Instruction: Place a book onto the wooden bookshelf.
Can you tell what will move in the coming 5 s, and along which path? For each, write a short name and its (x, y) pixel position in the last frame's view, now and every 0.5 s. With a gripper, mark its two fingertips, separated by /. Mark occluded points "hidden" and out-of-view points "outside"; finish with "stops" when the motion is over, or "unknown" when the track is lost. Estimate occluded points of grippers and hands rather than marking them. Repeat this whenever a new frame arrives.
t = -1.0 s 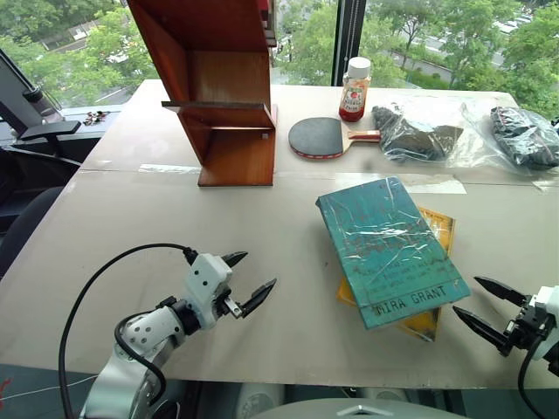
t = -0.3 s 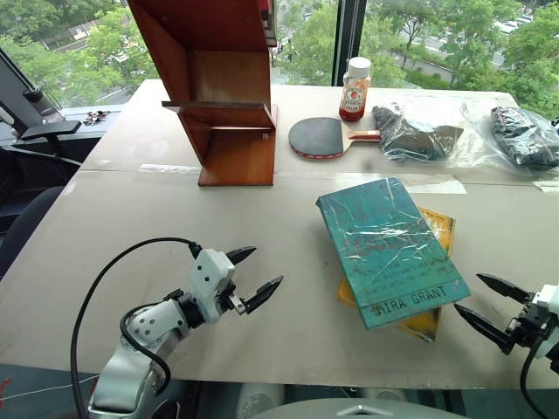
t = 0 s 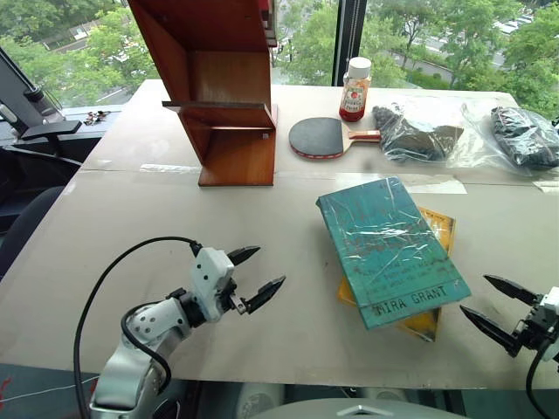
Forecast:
teal hardcover book: (390, 251) (390, 251) (390, 251) (394, 251) (374, 197) (399, 71) (334, 59) (296, 94) (247, 89) (235, 91) (238, 94)
left gripper: (260, 247)/(286, 277) (295, 251)/(316, 266) (353, 261)/(358, 261) (356, 255)/(360, 251) (341, 212)/(345, 206) (356, 85)/(367, 95) (270, 67)/(263, 75) (245, 92)/(238, 100) (210, 95)/(200, 102) (200, 92)/(190, 93) (186, 93)/(155, 60)
right gripper: (483, 275)/(459, 305) (511, 281)/(487, 324) (517, 271)/(494, 320) (524, 273)/(500, 320) (521, 261)/(494, 307) (515, 246)/(489, 292) (534, 175)/(511, 218) (517, 138)/(501, 178) (503, 140)/(489, 178) (502, 147)/(484, 184) (502, 148)/(483, 186)

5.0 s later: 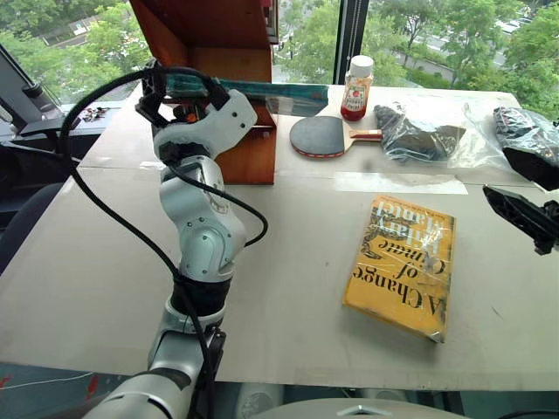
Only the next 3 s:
teal hardcover book: (238, 94) (237, 93) (238, 93) (225, 92) (226, 93) (229, 94) (231, 94)
left gripper: (186, 93)/(155, 60) (229, 131)/(266, 154) (321, 141)/(358, 140) (316, 92)/(326, 89) (313, 107)/(329, 96) (286, 167)/(311, 174) (251, 230)/(277, 256)
right gripper: (502, 148)/(483, 186) (500, 155)/(480, 192) (507, 155)/(486, 194) (515, 145)/(496, 185) (516, 142)/(496, 181) (505, 185)/(483, 219) (492, 241)/(467, 272)

